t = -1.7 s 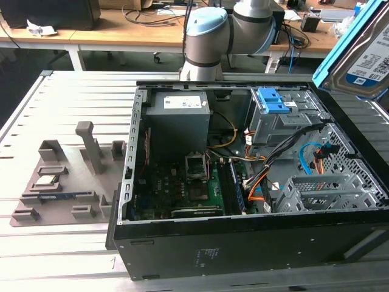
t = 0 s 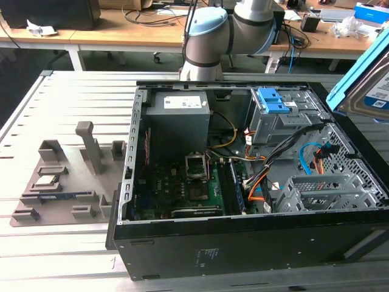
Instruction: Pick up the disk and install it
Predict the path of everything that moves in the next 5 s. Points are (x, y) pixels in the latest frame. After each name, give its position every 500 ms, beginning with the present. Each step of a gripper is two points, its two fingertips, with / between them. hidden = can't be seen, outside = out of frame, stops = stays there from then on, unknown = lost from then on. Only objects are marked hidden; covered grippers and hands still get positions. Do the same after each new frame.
hard disk in blue caddy: (384, 71) (385, 79) (386, 88) (387, 97) (388, 104) (388, 109) (387, 114) (386, 118) (385, 123) (385, 127) (384, 130)

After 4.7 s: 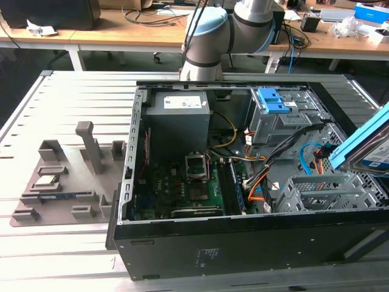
hard disk in blue caddy: (385, 128) (384, 132) (383, 135) (383, 138) (382, 138) (381, 138) (379, 138) (372, 138) (362, 139) (356, 141) (356, 141)
black two-finger gripper: outside outside outside outside outside outside outside (388, 132)/(383, 122) (378, 135)/(374, 125) (371, 137)/(367, 127) (371, 137)/(367, 127)

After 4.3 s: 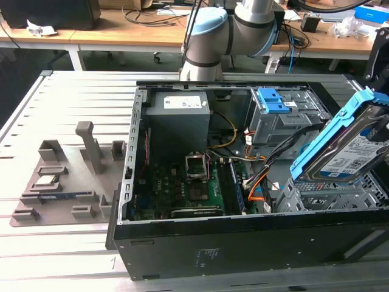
hard disk in blue caddy: (356, 141) (356, 141) (357, 141) (359, 141) (360, 141) (359, 141) (360, 143) (361, 145) (361, 147) (361, 149) (357, 153)
black two-finger gripper: (371, 137)/(367, 127) (371, 137)/(367, 127) (372, 137)/(368, 127) (375, 137)/(370, 128) (375, 138)/(371, 128) (374, 138)/(370, 128) (375, 140)/(371, 130) (376, 142)/(372, 132) (376, 143)/(372, 133) (376, 146)/(371, 136) (372, 149)/(368, 140)

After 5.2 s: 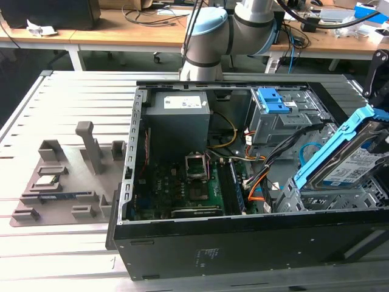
hard disk in blue caddy: (357, 154) (352, 159) (348, 162) (341, 163) (338, 164) (335, 166) (331, 173) (327, 179) (323, 186) (319, 193) (318, 195)
black two-finger gripper: (371, 150)/(367, 141) (366, 156)/(362, 146) (360, 160)/(355, 150) (349, 161)/(345, 151) (344, 162)/(340, 152) (341, 163)/(337, 153) (339, 165)/(334, 153) (337, 166)/(331, 154) (335, 167)/(328, 154) (333, 169)/(325, 154) (329, 165)/(326, 159)

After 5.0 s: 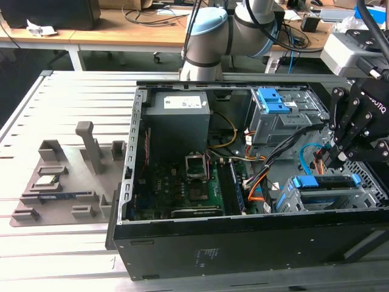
black two-finger gripper: (329, 165)/(326, 159) (329, 165)/(326, 159) (332, 164)/(329, 158) (336, 161)/(333, 156) (347, 158)/(343, 152) (348, 156)/(341, 146) (340, 154)/(335, 145) (332, 151)/(328, 145) (333, 152)/(326, 142) (332, 152)/(325, 142) (329, 153)/(324, 145)

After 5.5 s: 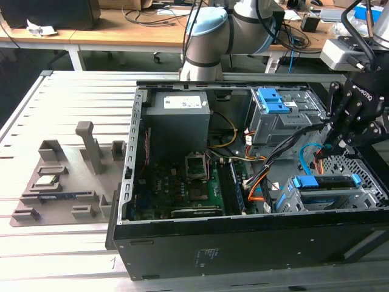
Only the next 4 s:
orange-wired power cable with black connector: (320, 161) (321, 162) (322, 162) (324, 164) (326, 165) (327, 166) stops
black two-finger gripper: (328, 155)/(325, 150) (330, 158)/(327, 154) (332, 162)/(329, 158) (334, 167)/(331, 162) (336, 171)/(333, 166) (338, 176)/(335, 171) (339, 178)/(336, 174) stops

